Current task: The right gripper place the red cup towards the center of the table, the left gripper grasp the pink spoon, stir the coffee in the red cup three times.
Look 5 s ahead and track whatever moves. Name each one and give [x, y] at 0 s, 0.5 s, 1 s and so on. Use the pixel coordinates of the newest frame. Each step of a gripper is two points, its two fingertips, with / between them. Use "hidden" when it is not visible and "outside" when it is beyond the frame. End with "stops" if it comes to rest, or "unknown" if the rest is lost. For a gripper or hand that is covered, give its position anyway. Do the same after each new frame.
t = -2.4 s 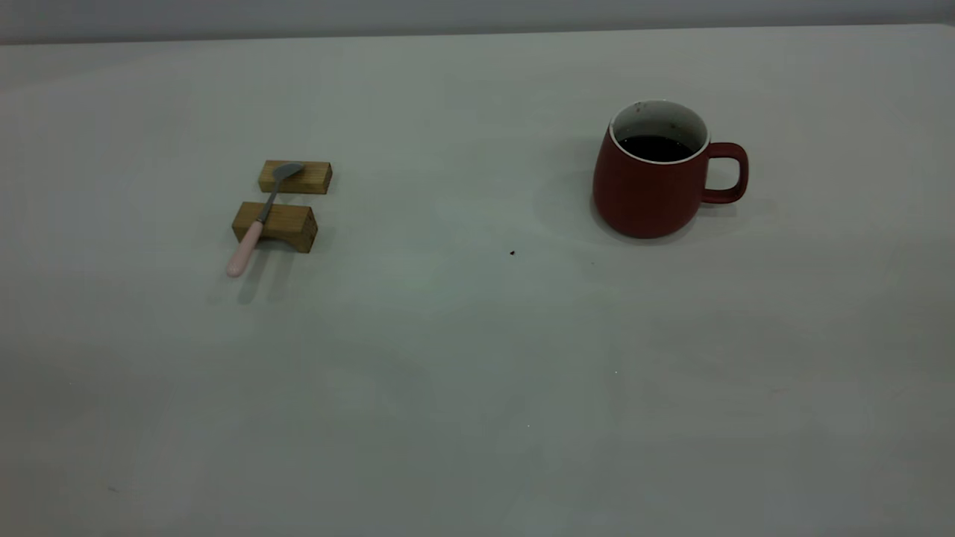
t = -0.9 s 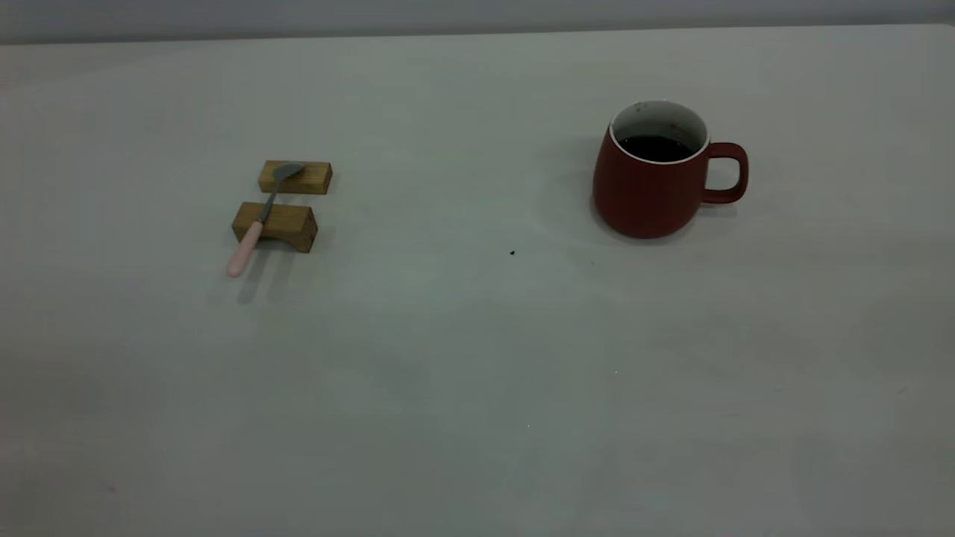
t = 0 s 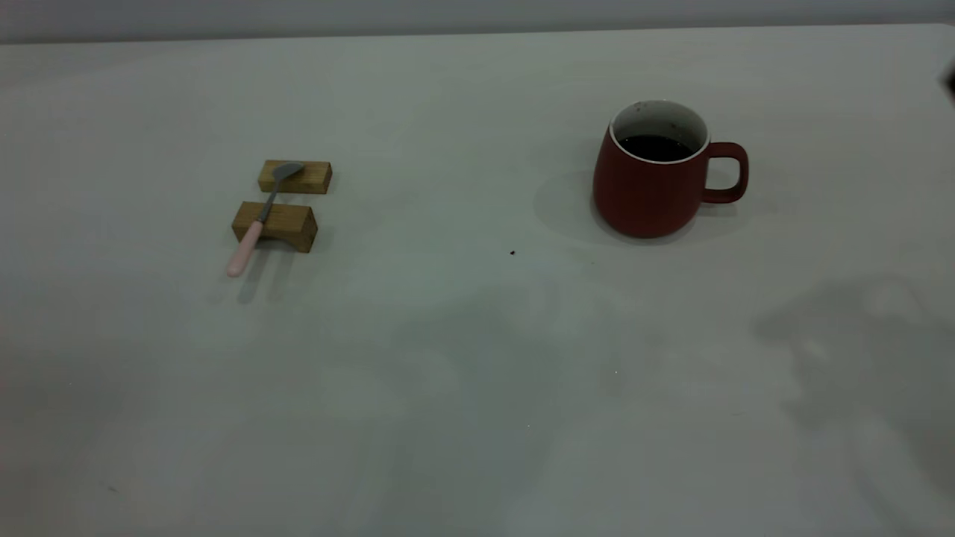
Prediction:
red cup with coffee: [658, 170] [658, 170] [658, 170] [642, 167] [572, 170] [509, 176] [497, 178] stops
robot's right gripper: [954, 95]/outside [796, 115]/[822, 69] [749, 184]/[743, 132] [718, 198]/[720, 150] [627, 206]/[624, 156] [545, 204]/[548, 154] [581, 75]/[618, 57] outside outside outside outside

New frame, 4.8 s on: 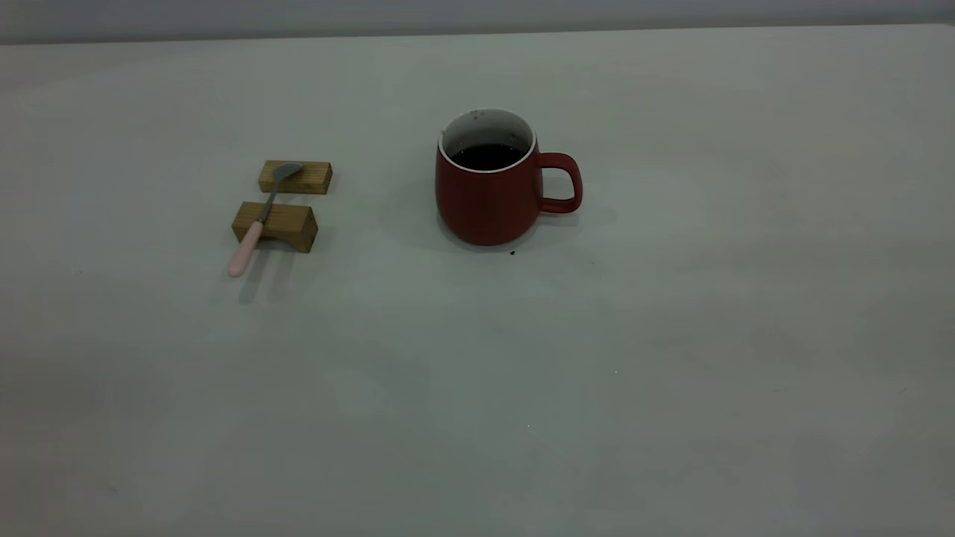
pink-handled spoon: [263, 219] [263, 219] [263, 219] [263, 219] [263, 219] [263, 219] [263, 219] [257, 222] [249, 225] [303, 151] [356, 77]
robot's left gripper: outside outside outside outside outside [32, 169]/[112, 167] [177, 226]/[245, 224] [212, 268]/[274, 265] [237, 270]/[251, 270] [267, 183]/[282, 177] outside

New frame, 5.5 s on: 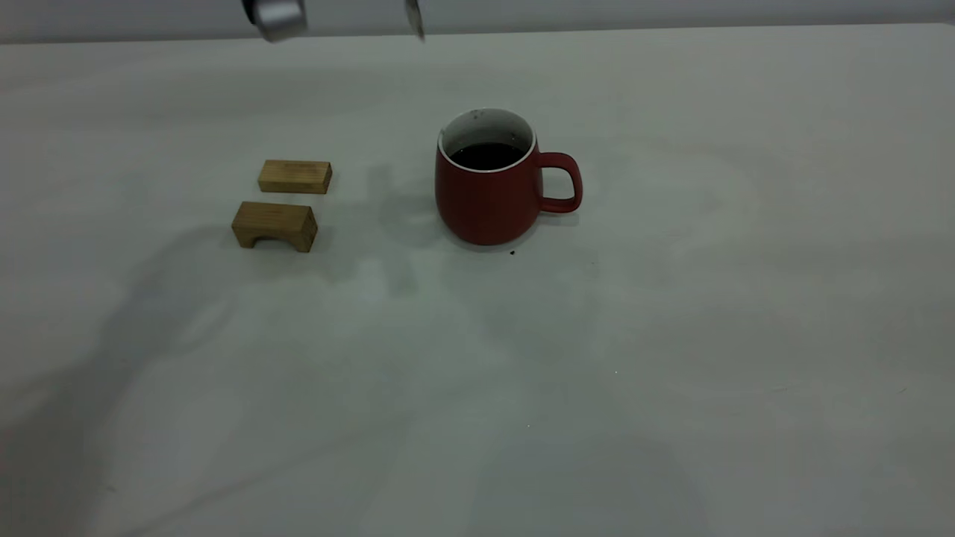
pink-handled spoon: [412, 0] [472, 6] [500, 49] [520, 84] [517, 84] [486, 107] [481, 107] [479, 109] [487, 111] [495, 114] [495, 110]
robot's left gripper: outside outside [563, 26]/[557, 19] [562, 61]/[556, 54] [578, 57]/[572, 50] [535, 91]/[530, 85] [570, 67]/[564, 60] [528, 91]/[524, 85] [570, 66]/[564, 59] [553, 108]/[550, 101] [535, 92]/[530, 87]

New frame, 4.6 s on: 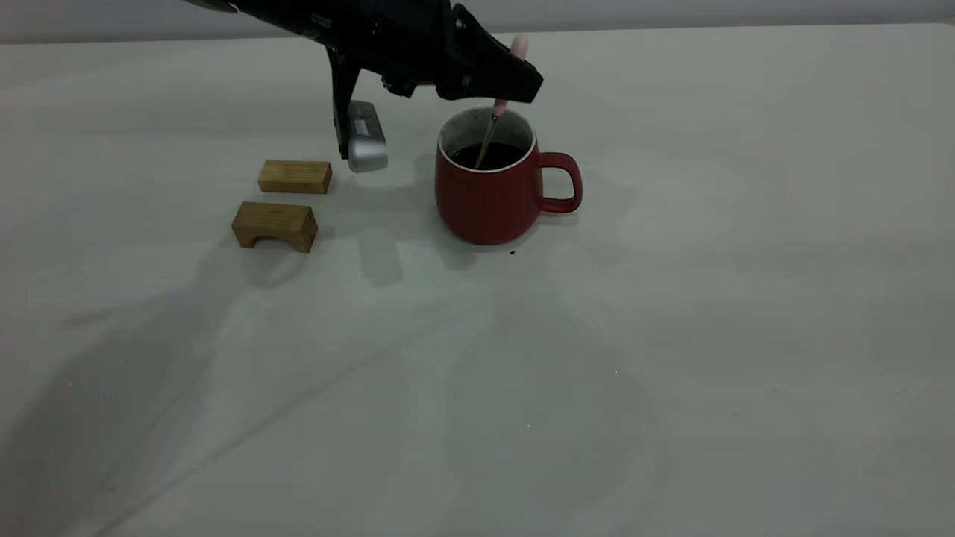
robot's left gripper: [539, 98]/[535, 92] [535, 92]/[530, 87] [537, 110]/[527, 91] [503, 86]/[528, 31] outside outside outside outside outside outside outside

